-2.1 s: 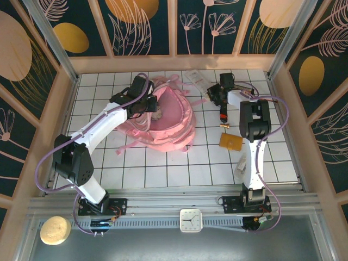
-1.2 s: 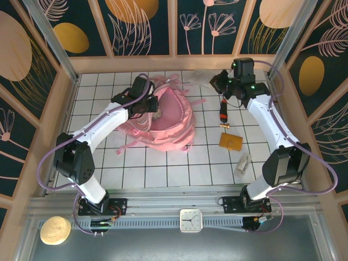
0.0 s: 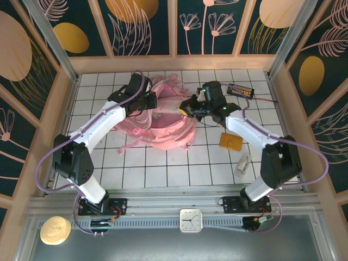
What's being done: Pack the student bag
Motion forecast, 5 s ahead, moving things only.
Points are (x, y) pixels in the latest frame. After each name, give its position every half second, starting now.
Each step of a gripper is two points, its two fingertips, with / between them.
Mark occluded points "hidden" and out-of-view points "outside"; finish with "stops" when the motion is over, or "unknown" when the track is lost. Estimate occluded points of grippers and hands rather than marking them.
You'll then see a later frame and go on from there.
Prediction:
pink backpack: (160, 115) (160, 116) (162, 116) (164, 116) (166, 116) (165, 116) (165, 116) (165, 116) (166, 115) (165, 111) (165, 108)
clear flat stationery packet: (168, 106) (160, 109) hidden hidden hidden hidden hidden hidden hidden hidden hidden
robot's left gripper: (152, 101)/(153, 101) (157, 102)/(158, 102) (159, 103)/(160, 103) (148, 103)/(166, 102) (130, 129)/(144, 120) (141, 128)/(149, 120) (142, 129)/(148, 123) (144, 131)/(148, 127) (148, 120)/(148, 119) (151, 106)/(151, 106) (148, 98)/(148, 98)
robot's right gripper: (179, 109)/(179, 109) (169, 113)/(169, 114) (168, 110)/(179, 120) (181, 105)/(191, 115) (176, 109)/(187, 118) (174, 110)/(184, 119) (172, 105)/(182, 113) (172, 105)/(183, 113) (171, 96)/(187, 104) (168, 113)/(180, 117) (162, 113)/(176, 117)

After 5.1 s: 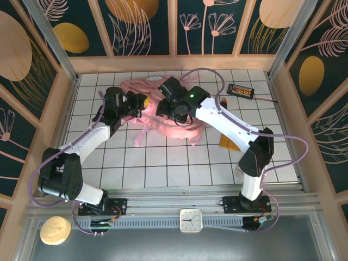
pink backpack: (165, 107) (166, 107) (167, 107) (167, 108) (167, 108) (163, 108) (160, 109) (155, 111) (149, 111) (145, 110) (144, 112)
robot's left gripper: (148, 98)/(148, 97) (153, 99)/(153, 98) (154, 98)/(154, 98) (154, 99)/(154, 98) (148, 107)/(148, 107) (144, 107)/(145, 107) (140, 112)/(140, 111) (131, 114)/(131, 114) (124, 125)/(128, 115) (134, 132)/(136, 123) (136, 127)/(136, 127)
robot's right gripper: (161, 113)/(175, 117) (163, 114)/(172, 117) (168, 115)/(171, 116) (170, 116)/(171, 117) (172, 120)/(173, 120) (176, 121)/(177, 122) (179, 120)/(180, 121) (168, 123)/(169, 123) (159, 130)/(160, 130) (151, 128)/(151, 128) (148, 130)/(148, 130)

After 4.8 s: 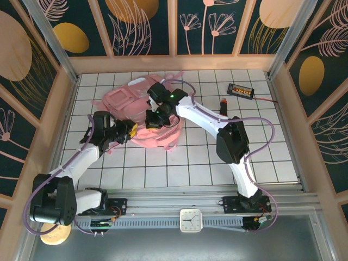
pink backpack: (144, 111) (144, 113) (144, 114) (148, 114) (152, 110) (151, 108) (151, 108) (151, 108) (151, 109) (150, 111) (150, 114)
robot's left gripper: (136, 129)/(136, 125) (134, 126)/(135, 126) (129, 130)/(129, 130) (126, 121)/(127, 121) (118, 119)/(127, 112) (128, 127)/(130, 118) (131, 124)/(133, 115) (133, 118)/(134, 118) (133, 120)/(133, 120) (133, 123)/(133, 123) (131, 123)/(131, 123)
robot's right gripper: (148, 129)/(149, 129) (156, 131)/(156, 131) (174, 120)/(174, 120) (172, 127)/(172, 127) (149, 129)/(150, 129) (149, 127)/(150, 127) (147, 129)/(148, 129) (146, 130)/(147, 130) (148, 133)/(149, 133) (152, 135)/(153, 135) (166, 131)/(167, 131)

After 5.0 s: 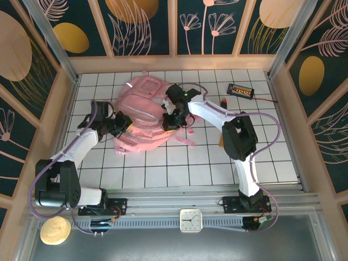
robot's left gripper: (131, 123)/(131, 123) (131, 124)/(131, 123) (132, 123)/(132, 123) (125, 128)/(131, 121) (125, 122)/(130, 114) (128, 122)/(131, 114) (129, 123)/(132, 115) (131, 123)/(131, 122) (130, 114)/(131, 113) (130, 109)/(130, 108) (131, 108)/(131, 108)
robot's right gripper: (166, 131)/(167, 131) (178, 120)/(178, 120) (179, 117)/(180, 117) (189, 114)/(198, 115) (164, 99)/(173, 99) (163, 103)/(172, 103) (163, 108)/(173, 108) (158, 120)/(165, 114) (161, 113)/(167, 106) (164, 121)/(169, 110) (164, 124)/(168, 114)

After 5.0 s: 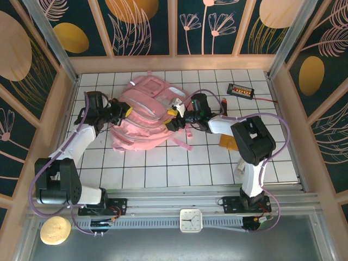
robot's left gripper: (131, 108)/(131, 108) (134, 107)/(134, 107) (134, 107)/(134, 107) (134, 106)/(134, 106) (134, 108)/(134, 107) (134, 108)/(134, 108) (134, 108)/(134, 108) (134, 109)/(134, 108) (137, 109)/(137, 108) stops
robot's right gripper: (164, 123)/(168, 113) (164, 122)/(168, 113) (163, 124)/(168, 117) (159, 129)/(163, 120) (159, 129)/(163, 121) (160, 130)/(163, 122) (161, 124)/(163, 121) (162, 124)/(162, 123) (161, 125)/(161, 125) (159, 125)/(159, 125) (153, 124)/(153, 124)

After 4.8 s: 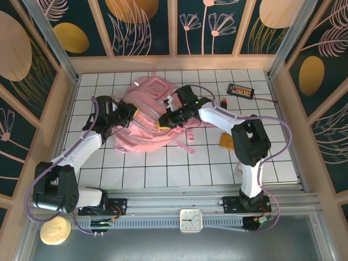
pink backpack: (152, 115) (155, 113) (157, 113) (159, 113) (160, 113) (163, 112) (166, 112) (165, 111) (165, 112) (168, 114) (169, 115)
robot's left gripper: (138, 109)/(138, 109) (142, 108)/(142, 108) (147, 120)/(152, 110) (129, 123)/(132, 116) (132, 122)/(135, 116) (136, 116)/(136, 116) (145, 119)/(145, 119) (145, 118)/(145, 118) (136, 118)/(142, 110) (132, 118)/(136, 111) (137, 113)/(140, 107)
robot's right gripper: (158, 127)/(158, 127) (152, 126)/(152, 126) (164, 119)/(164, 119) (165, 119)/(165, 119) (165, 119)/(165, 119) (164, 120)/(164, 120) (156, 118)/(156, 118) (141, 112)/(141, 112) (145, 115)/(145, 116) (153, 119)/(153, 119) (155, 120)/(155, 120)

